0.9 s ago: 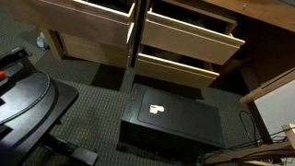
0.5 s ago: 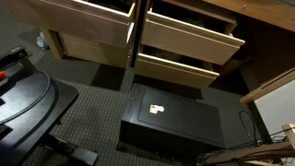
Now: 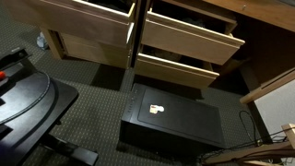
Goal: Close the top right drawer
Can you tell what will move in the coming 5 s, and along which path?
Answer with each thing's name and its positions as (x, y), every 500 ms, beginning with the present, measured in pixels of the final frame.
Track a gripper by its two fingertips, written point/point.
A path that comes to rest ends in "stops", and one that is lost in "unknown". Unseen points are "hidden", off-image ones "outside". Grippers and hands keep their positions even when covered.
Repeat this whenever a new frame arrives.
black robot gripper: outside outside outside outside outside outside outside outside outside (181, 23)/(188, 28) (177, 42)/(181, 49)

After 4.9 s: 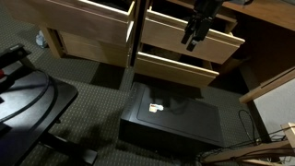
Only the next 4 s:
light wooden drawer: (189, 33) (189, 33) (189, 33) (189, 33) (189, 33) (189, 33) (189, 29) (188, 24) (187, 23)
black robot gripper: (183, 43)/(189, 50) (159, 40)/(158, 47) (158, 41)/(157, 46) (168, 43)/(166, 49) (167, 38)/(166, 43) (166, 36)/(165, 41) outside outside (157, 17)/(162, 24)

